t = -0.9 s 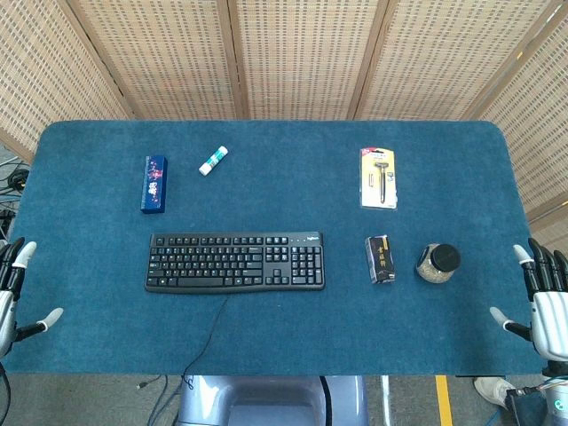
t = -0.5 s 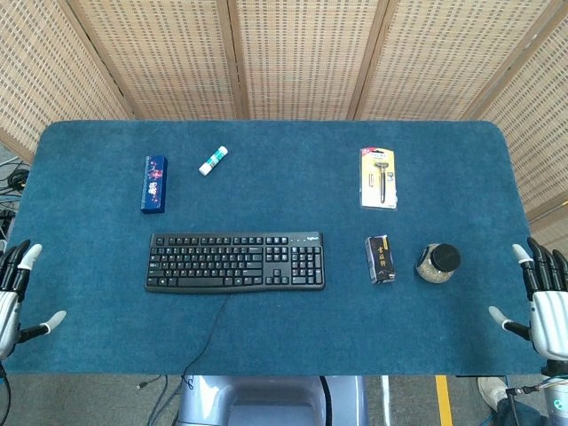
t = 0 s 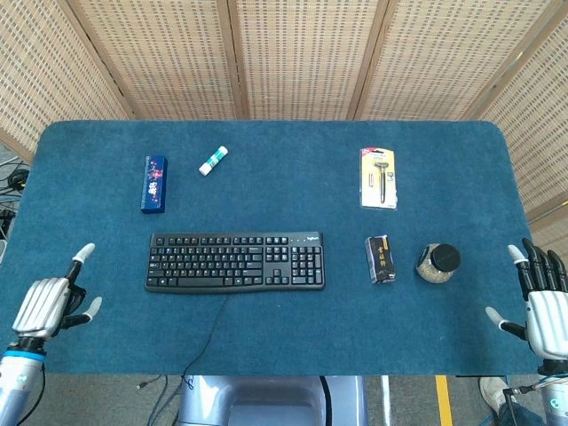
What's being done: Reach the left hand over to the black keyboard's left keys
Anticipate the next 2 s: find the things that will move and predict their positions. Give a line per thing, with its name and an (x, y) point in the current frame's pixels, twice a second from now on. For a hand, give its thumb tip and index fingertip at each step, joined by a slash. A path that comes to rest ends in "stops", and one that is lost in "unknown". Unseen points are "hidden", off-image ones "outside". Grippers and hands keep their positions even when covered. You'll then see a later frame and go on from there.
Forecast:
left robot hand: (99, 300)/(92, 246) (134, 288)/(152, 258) (152, 284)/(168, 257) (158, 284)/(173, 257) (161, 284)/(175, 257)

